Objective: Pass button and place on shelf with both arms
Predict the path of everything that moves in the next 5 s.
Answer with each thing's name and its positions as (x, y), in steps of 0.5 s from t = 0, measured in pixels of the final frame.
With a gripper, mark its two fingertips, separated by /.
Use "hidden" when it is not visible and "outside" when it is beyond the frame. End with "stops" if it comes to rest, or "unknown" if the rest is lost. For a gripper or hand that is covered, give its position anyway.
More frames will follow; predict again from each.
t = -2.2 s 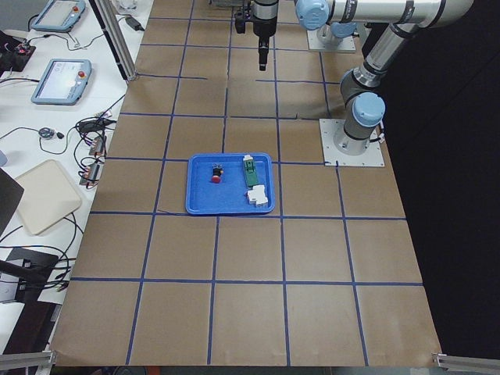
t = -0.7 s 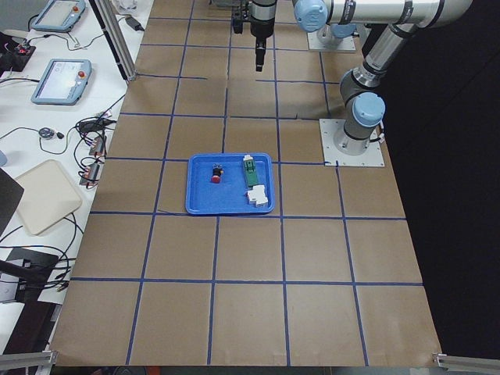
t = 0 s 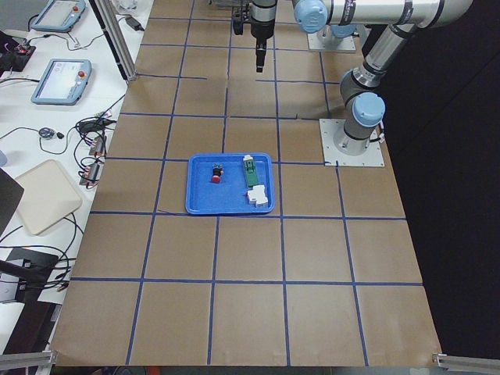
robot's left gripper: (259, 73)/(260, 58) (259, 73)/(260, 58) (254, 85)/(253, 70) (247, 129)/(236, 112) (238, 157)/(220, 142) (231, 176)/(210, 165) (227, 180)/(205, 173) (222, 177)/(200, 173) (224, 176)/(202, 175) (226, 178)/(204, 177) (226, 178)/(205, 178)

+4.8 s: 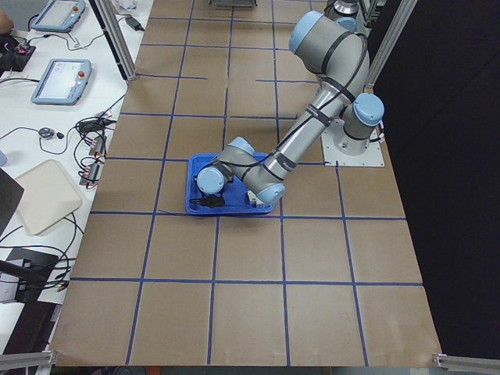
robot's left gripper: (226, 178)/(205, 178) (226, 178)/(207, 178) (222, 177)/(212, 177) (218, 169)/(208, 169) (207, 120)/(197, 119) (213, 65)/(204, 65) (225, 33)/(216, 34) (232, 18)/(223, 18) (236, 9)/(227, 10) (239, 7)/(230, 7) (240, 5)/(231, 5)

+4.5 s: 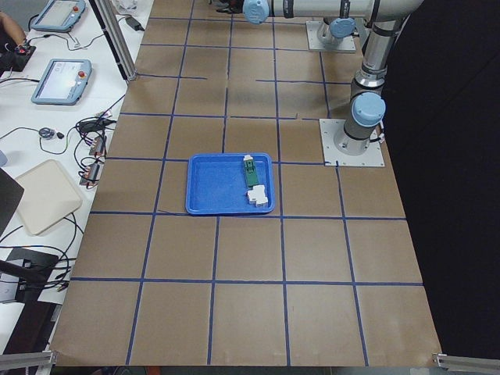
robot's left gripper: (239, 7)/(230, 7) (240, 5)/(231, 6) (241, 3)/(231, 4) (241, 2)/(232, 3) (241, 2)/(232, 3) (242, 2)/(230, 3) (246, 1)/(225, 3) (231, 30)/(211, 24) (232, 65)/(213, 53) (236, 76)/(224, 61) (246, 80)/(238, 66)

